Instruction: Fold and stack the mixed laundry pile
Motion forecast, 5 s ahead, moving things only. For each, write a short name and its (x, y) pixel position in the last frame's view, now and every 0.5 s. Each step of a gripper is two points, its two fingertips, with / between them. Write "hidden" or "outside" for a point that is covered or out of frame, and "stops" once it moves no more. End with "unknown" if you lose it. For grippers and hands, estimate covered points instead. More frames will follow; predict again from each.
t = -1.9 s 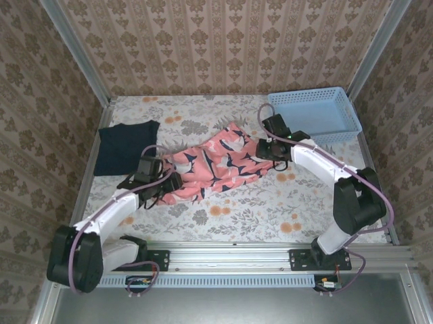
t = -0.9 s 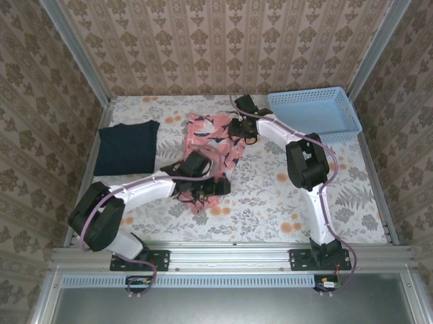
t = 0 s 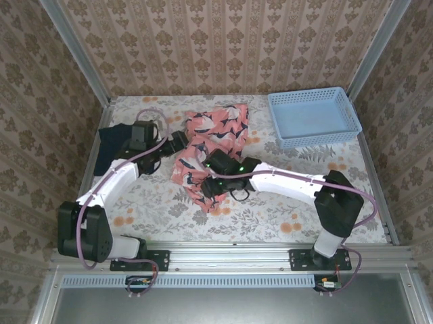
pink patterned shorts: (211, 153) (212, 153) (216, 154) (230, 163) (232, 161) (232, 157) (227, 157) (227, 155) (226, 155) stops
robot's left gripper: (167, 149)/(185, 139) (151, 159)/(167, 146) (153, 157)/(168, 143) (168, 154)/(184, 143) (202, 130)/(213, 124) (192, 158)/(203, 151) (185, 147)/(197, 140) (185, 149)/(197, 142) (184, 147)/(195, 140) (182, 147)/(194, 139) (195, 141)/(203, 136)
robot's right gripper: (207, 189)/(217, 184) (198, 189)/(207, 183) (231, 187)/(231, 186) (261, 189)/(265, 190) (255, 193)/(260, 194) (269, 160)/(275, 163) (264, 181)/(275, 184) (264, 181)/(264, 181) (290, 158)/(291, 158) (287, 182)/(300, 184) (273, 163)/(274, 163)

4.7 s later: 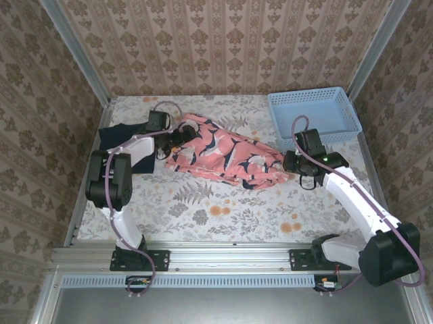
pink patterned shorts: (223, 155) (223, 155) (224, 156) (224, 157) (224, 157) (224, 157) (231, 164) (235, 169) (235, 168) (239, 166) (239, 164)
robot's left gripper: (178, 146)/(194, 136) (201, 159)/(203, 157) (186, 152)/(194, 146) (190, 146)/(201, 141) (194, 151)/(196, 150) (224, 149)/(224, 149) (231, 164)/(231, 164) (259, 179)/(259, 179) (207, 160)/(209, 159) (210, 178)/(211, 178) (229, 181)/(229, 181)
robot's right gripper: (287, 162)/(292, 163) (272, 175)/(272, 175) (263, 178)/(277, 182) (274, 169)/(290, 178) (269, 175)/(273, 177) (271, 175)/(272, 175) (278, 165)/(278, 166) (274, 148)/(274, 149) (276, 148)/(277, 148) (275, 143)/(276, 143) (234, 133)/(236, 133)

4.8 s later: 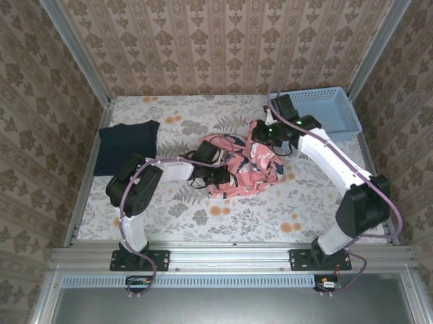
pink patterned shorts: (242, 164) (235, 165) (228, 166) (222, 167) (223, 173) (225, 179) (225, 182) (226, 175) (223, 162) (227, 161) (228, 165)
robot's left gripper: (228, 180)/(229, 179) (214, 181)/(216, 181) (187, 175)/(197, 171) (200, 160)/(203, 159) (202, 180)/(206, 179) (188, 163)/(206, 157) (218, 173)/(218, 173) (230, 160)/(230, 160) (212, 140)/(222, 136) (232, 180)/(238, 178) (204, 162)/(212, 159)
robot's right gripper: (254, 137)/(254, 137) (208, 142)/(225, 145) (229, 133)/(241, 136) (238, 161)/(250, 164) (242, 163)/(246, 164) (233, 193)/(233, 193) (235, 185)/(235, 185) (228, 202)/(228, 202) (239, 163)/(239, 163) (247, 156)/(247, 156) (240, 188)/(240, 188)

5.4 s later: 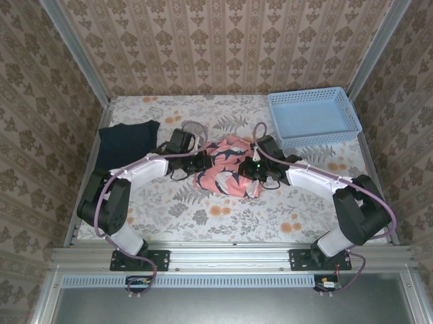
pink patterned shorts: (229, 167) (231, 165) (230, 166) (229, 166) (232, 167) (230, 165) (205, 156) (162, 147) (139, 141) (128, 145) (125, 146)
robot's left gripper: (212, 165)/(212, 165) (210, 180)/(211, 179) (187, 156)/(199, 150) (190, 164)/(202, 157) (209, 162)/(220, 157) (214, 166)/(214, 166) (188, 146)/(188, 146) (142, 137)/(142, 137) (126, 130)/(126, 130) (96, 142)/(106, 141) (94, 131)/(119, 128)
robot's right gripper: (239, 172)/(239, 172) (249, 183)/(249, 183) (255, 162)/(270, 167) (252, 172)/(262, 177) (253, 175)/(260, 178) (251, 173)/(260, 177) (253, 162)/(273, 169) (253, 165)/(272, 173) (252, 167)/(271, 174) (252, 167)/(272, 174) (260, 160)/(281, 166)

